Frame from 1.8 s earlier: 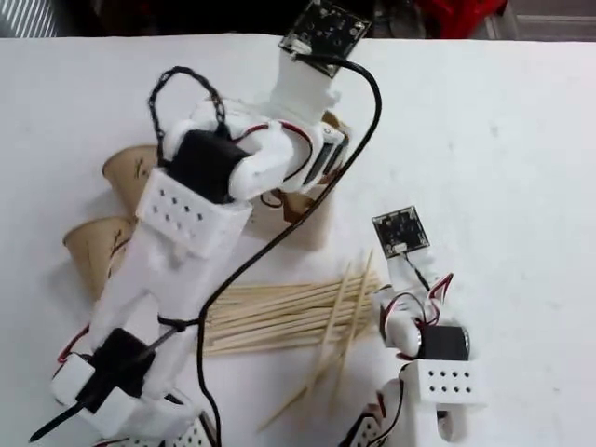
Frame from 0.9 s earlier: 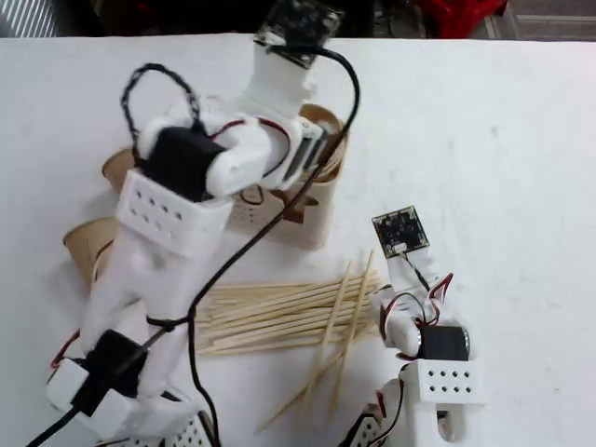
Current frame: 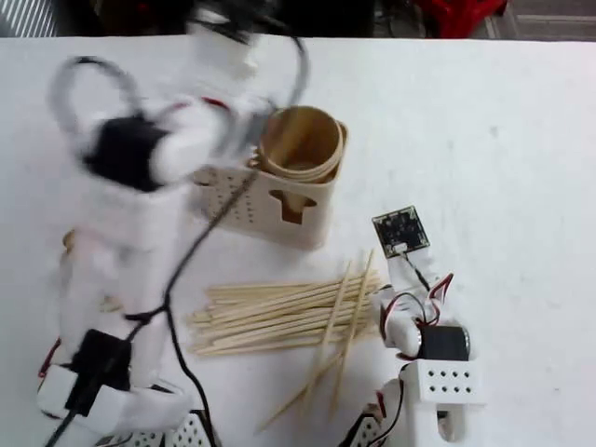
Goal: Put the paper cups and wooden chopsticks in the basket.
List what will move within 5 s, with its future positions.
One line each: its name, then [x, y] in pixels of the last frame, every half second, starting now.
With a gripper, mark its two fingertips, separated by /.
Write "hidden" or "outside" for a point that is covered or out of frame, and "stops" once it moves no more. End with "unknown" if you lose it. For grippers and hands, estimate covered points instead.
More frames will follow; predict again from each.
brown paper cup: [107, 261] [107, 261] [107, 261] [104, 262] [74, 262] [33, 225] [136, 130] [269, 91] [292, 98] [299, 134] [300, 142]
left gripper: [222, 123]/[244, 136] [137, 192]/[168, 198] [88, 236]/[125, 238] [90, 241]/[121, 238] [85, 237]/[98, 233] [54, 201]/[67, 199] [161, 139]/[171, 145] [286, 102]/[296, 108] [306, 108]/[320, 116] [301, 119]/[339, 134] [210, 114]/[244, 123]

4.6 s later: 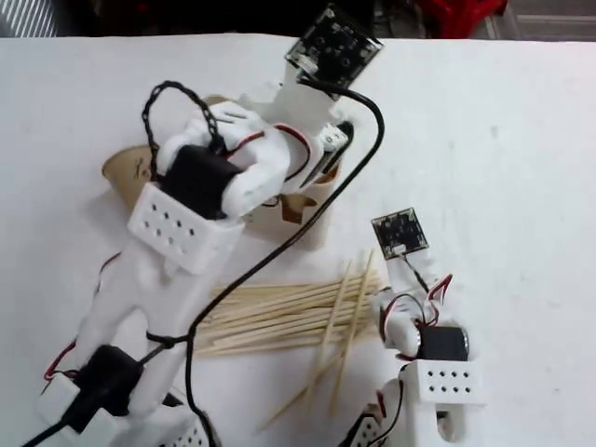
brown paper cup: [143, 188] [143, 188] [143, 188] [140, 193] [105, 191] [115, 143] [264, 78] [286, 96] [300, 113] [300, 128] [300, 144]
left gripper: [300, 121]/[343, 138] [188, 112]/[220, 119] [124, 135]/[161, 130] [128, 171]/[161, 166] [123, 165]/[134, 164] [128, 114]/[140, 115] [277, 56]/[289, 63] [302, 89]/[313, 96] [313, 116]/[325, 122] [306, 132]/[320, 139] [298, 149]/[315, 156]

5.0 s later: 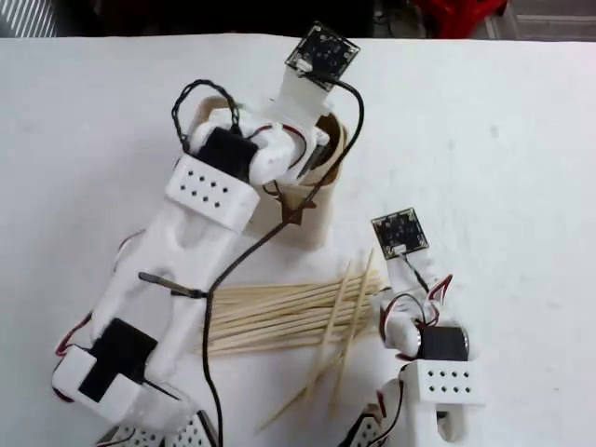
wooden chopstick: [352, 332] [352, 332] [351, 334] [350, 337] [351, 335] [357, 332] [382, 264] [411, 147] [270, 88] [240, 100] [250, 126]
left gripper: [298, 149]/[315, 156] [210, 134]/[228, 140] [112, 173]/[126, 173] [132, 213]/[145, 213] stops
right gripper: [386, 307]/[397, 304] [386, 308]/[397, 303] [372, 302]/[388, 294] [350, 295]/[373, 286] [346, 305]/[370, 298] [355, 304]/[364, 302] [379, 243]/[388, 241] [414, 127]/[423, 125] [267, 72]/[277, 68] [233, 74]/[253, 70] [238, 88]/[272, 84]

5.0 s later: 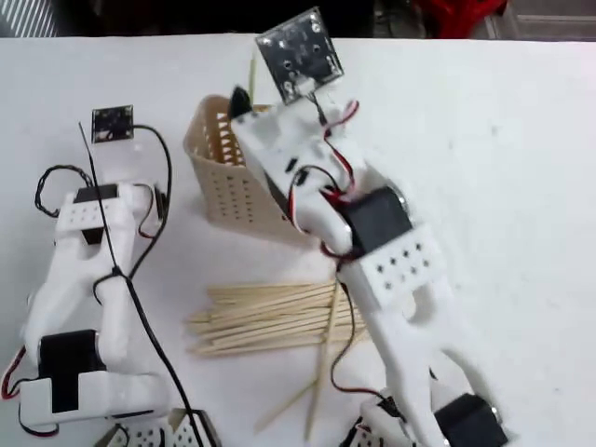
wooden chopstick: [250, 126] [255, 136] [260, 147] stops
wooden chopstick: [325, 352] [325, 352] [325, 352] [324, 353] [320, 356] [322, 356] [321, 356] [326, 351] [346, 329] [354, 328] [354, 328]
right gripper: [238, 88]/[272, 84] [274, 183]/[304, 175] [309, 278]/[336, 267] [323, 318]/[344, 307] [324, 320]/[338, 312] [342, 308]/[361, 301] [326, 320]/[349, 308] [322, 325]/[338, 315] [344, 289]/[354, 286] [353, 188]/[364, 185] [325, 130]/[337, 125]

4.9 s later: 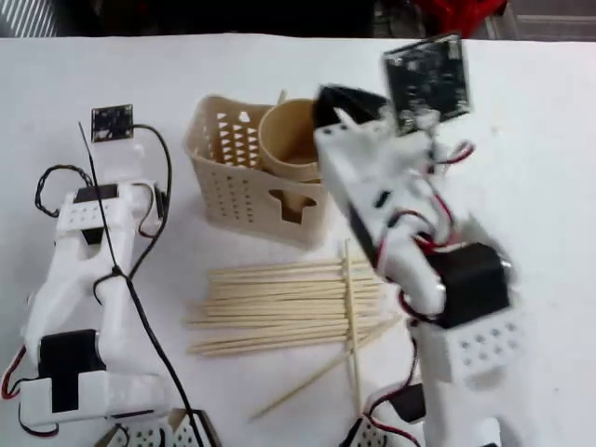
wooden chopstick: [354, 328] [352, 328] [335, 331] [335, 331] [337, 336] [341, 327] [341, 292] [311, 183] [245, 63] [205, 66] [227, 70]
left gripper: [136, 214]/[149, 214] [136, 214]/[149, 214] [137, 216]/[150, 216] [137, 216]/[150, 216] [137, 216]/[150, 216] [137, 216]/[150, 216] [137, 216]/[150, 216] [137, 216]/[150, 216] [136, 216]/[149, 216] [132, 208]/[145, 208] [133, 192]/[157, 197]
right gripper: [319, 89]/[327, 86] [352, 291]/[380, 283] [332, 315]/[350, 307] [333, 305]/[356, 295] [328, 314]/[345, 305] [329, 312]/[341, 305] [332, 282]/[340, 278] [302, 178]/[312, 174] [222, 39]/[233, 34] [175, 26]/[187, 21] [204, 37]/[215, 32]

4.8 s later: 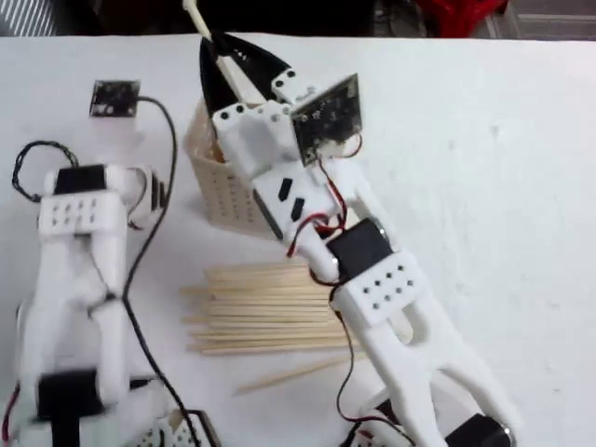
wooden chopstick: [226, 71] [227, 69] [228, 67] [229, 65] [209, 132] [191, 238] [194, 237] [192, 238] [172, 242] [153, 246] [146, 226]
left gripper: [128, 196]/[142, 197] [139, 186]/[180, 198] [150, 176]/[219, 200] [160, 167]/[258, 201] [172, 137]/[257, 165] [115, 153]/[197, 157] [79, 195]/[146, 186] [136, 230]/[190, 233] [140, 237]/[174, 238] [144, 244]/[158, 244] [138, 221]/[149, 221]
right gripper: [204, 37]/[215, 33] [204, 36]/[215, 31] [203, 34]/[215, 30] [203, 33]/[214, 29] [225, 56]/[234, 54] [274, 106]/[283, 102] [339, 210]/[349, 205] [374, 294]/[384, 287] [373, 299]/[383, 292] [372, 304]/[382, 297] [372, 306]/[382, 299]

